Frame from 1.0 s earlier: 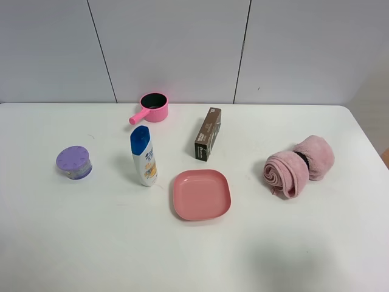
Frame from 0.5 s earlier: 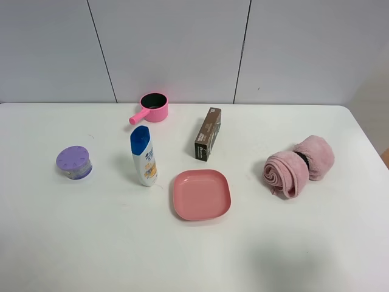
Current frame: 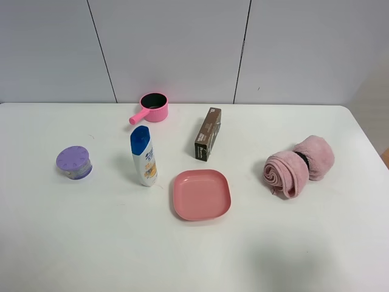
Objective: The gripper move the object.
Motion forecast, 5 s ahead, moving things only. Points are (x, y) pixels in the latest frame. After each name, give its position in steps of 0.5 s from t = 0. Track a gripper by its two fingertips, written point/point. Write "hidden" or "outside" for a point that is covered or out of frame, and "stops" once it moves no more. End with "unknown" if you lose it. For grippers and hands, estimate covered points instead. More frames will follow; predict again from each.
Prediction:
white shampoo bottle with blue cap: (143, 156) (143, 156) (143, 156) (143, 156) (143, 156) (143, 156) (143, 156) (143, 156) (158, 118) (207, 79) (241, 82)
black robot gripper: outside outside (77, 78)/(57, 68) (118, 91)/(101, 81) (147, 112)/(130, 103) (154, 134)/(134, 124) (161, 156)/(139, 146) (153, 158)/(140, 152) (167, 120)/(155, 115) (216, 79)/(204, 75) (250, 82)/(239, 78)

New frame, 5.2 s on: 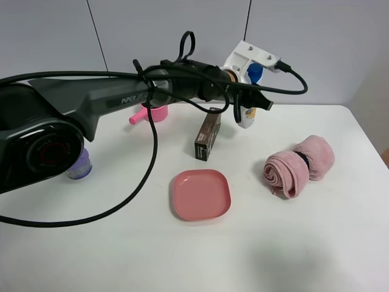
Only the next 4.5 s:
white shampoo bottle with blue cap: (249, 95) (248, 111) (247, 116) stops
black robot gripper: (258, 97)/(247, 92) (256, 113)/(246, 107) (261, 116)/(244, 109) (274, 102)/(247, 92) (236, 65)/(219, 48) (172, 40)/(171, 14) outside outside outside outside

